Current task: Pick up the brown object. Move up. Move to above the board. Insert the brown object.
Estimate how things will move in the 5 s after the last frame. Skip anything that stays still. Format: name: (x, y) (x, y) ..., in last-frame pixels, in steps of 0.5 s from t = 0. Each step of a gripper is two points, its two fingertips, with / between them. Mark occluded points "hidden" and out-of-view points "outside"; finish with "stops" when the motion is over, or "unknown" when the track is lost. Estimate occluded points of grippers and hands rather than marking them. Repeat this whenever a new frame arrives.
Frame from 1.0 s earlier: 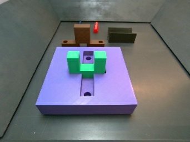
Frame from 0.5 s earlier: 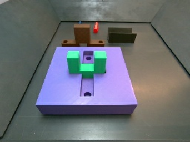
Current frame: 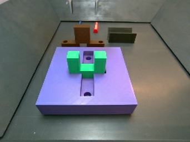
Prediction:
brown T-shaped block: (83, 38) (83, 38) (83, 38) (83, 38) (84, 37) (84, 37) (83, 38) (83, 36) (82, 25) hidden hidden
gripper: (95, 13)/(73, 13) (94, 22)/(72, 22) (93, 27)/(72, 26) (94, 32)/(73, 32) (90, 34)/(78, 33) (87, 33)/(78, 33) (87, 35)/(78, 34) (86, 33)/(77, 33) (85, 21)/(75, 21) outside outside

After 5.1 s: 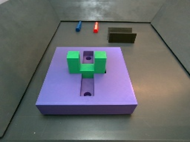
brown T-shaped block: hidden hidden (93, 3) (93, 12) (92, 21) (89, 29) (86, 40) (86, 52) (87, 61) (88, 68) (89, 71)
gripper: outside outside outside outside (92, 7)/(85, 2) (88, 14)/(87, 8) (86, 24)/(88, 18) (85, 39)/(86, 31) (87, 49)/(87, 41) (88, 56)/(88, 47) (88, 56)/(88, 48)

